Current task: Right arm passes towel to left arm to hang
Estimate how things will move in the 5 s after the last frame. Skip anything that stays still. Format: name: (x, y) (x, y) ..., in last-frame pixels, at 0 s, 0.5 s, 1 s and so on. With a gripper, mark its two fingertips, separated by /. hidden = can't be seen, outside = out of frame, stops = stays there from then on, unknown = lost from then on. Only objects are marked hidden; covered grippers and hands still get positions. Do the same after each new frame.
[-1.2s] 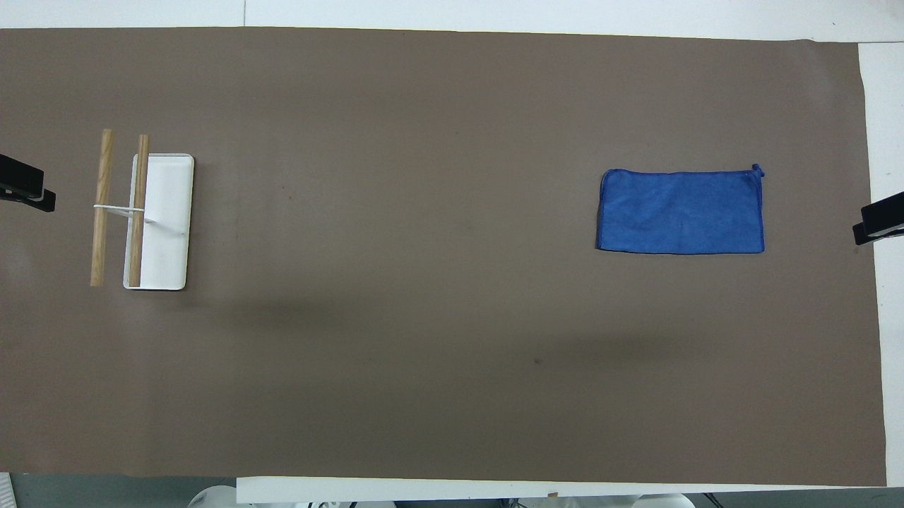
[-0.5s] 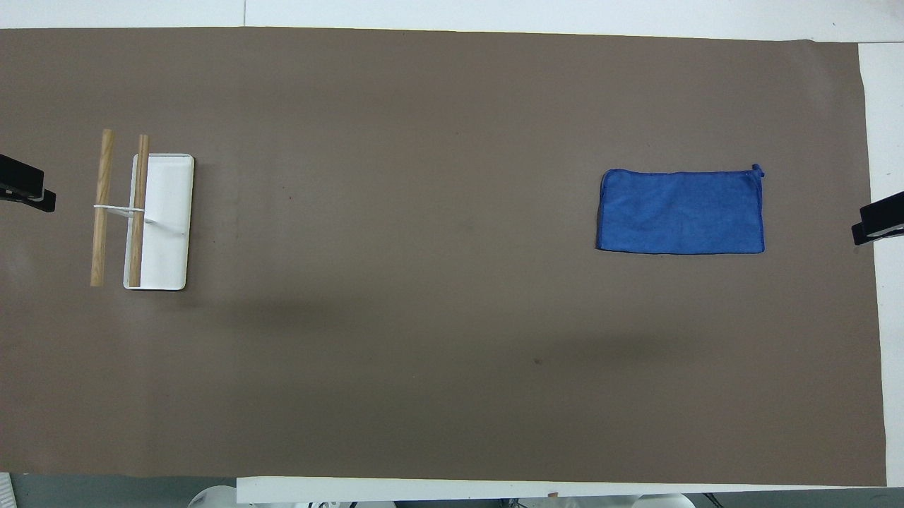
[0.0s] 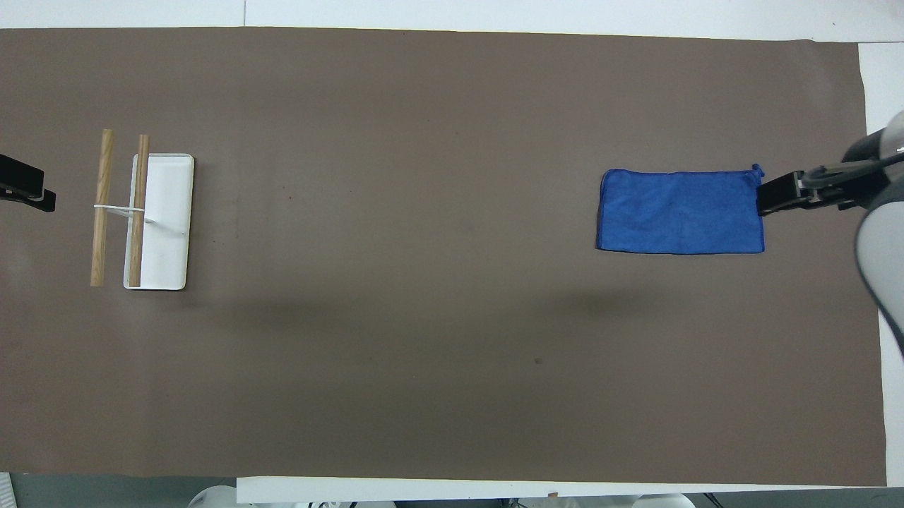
blue towel: (681, 212) (681, 212) (681, 212) (681, 212) (680, 212) (673, 212) (650, 199) (554, 188) (454, 188) (423, 189) (421, 189)
left gripper: (54, 196)/(52, 209) (54, 196)/(52, 209) (54, 196)/(52, 209) (54, 196)/(52, 209) (54, 196)/(53, 209) (57, 196)/(55, 210) (106, 169)/(66, 198) (232, 128)/(179, 184) (350, 128)/(317, 197) (404, 156)/(377, 216) (399, 177)/(389, 197)
right gripper: (759, 198)/(761, 213) (692, 182)/(696, 196) (667, 187)/(671, 200) (659, 209)/(664, 223) (662, 215)/(668, 226) (675, 204)/(679, 213) (657, 184)/(659, 193) (563, 165)/(562, 175) (468, 155)/(465, 164) (437, 153)/(434, 163) (434, 153)/(431, 164)

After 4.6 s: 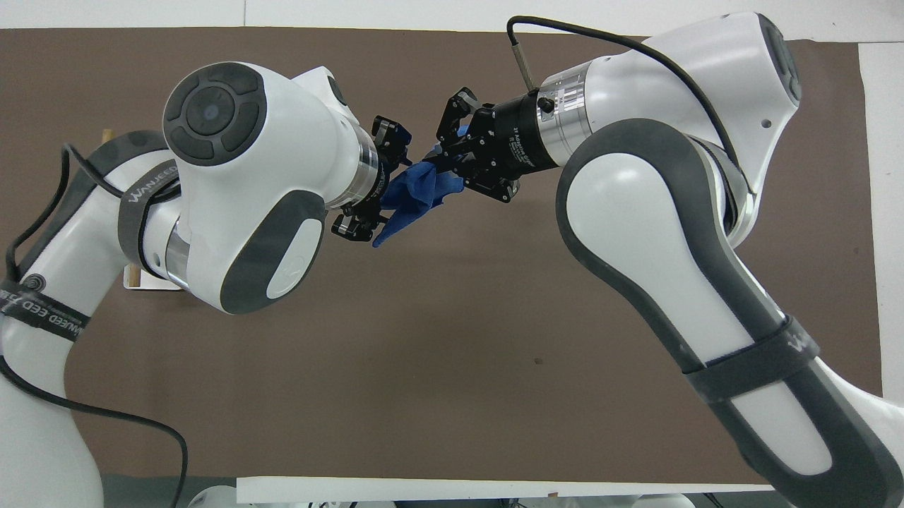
blue towel: (420, 189) (420, 189) (351, 165) (272, 151) (166, 173) (116, 174) (106, 184) (115, 185) (122, 185) (137, 185) (137, 185)
left gripper: (412, 164)/(386, 220) (394, 180)/(389, 190) (331, 147)/(326, 156) (247, 121)/(242, 130) (94, 131)/(89, 139) (17, 165)/(13, 174) outside (27, 188)/(22, 201) (31, 165)/(20, 195) (22, 138)/(0, 183) (25, 162)/(0, 198)
right gripper: (434, 154)/(431, 164) (435, 152)/(433, 164) (490, 137)/(517, 168) (579, 134)/(620, 174) (774, 181)/(777, 194) (846, 207)/(849, 223) (839, 219)/(842, 235) (832, 243)/(835, 259) (831, 238)/(834, 254) (834, 231)/(838, 246) (840, 230)/(843, 246)

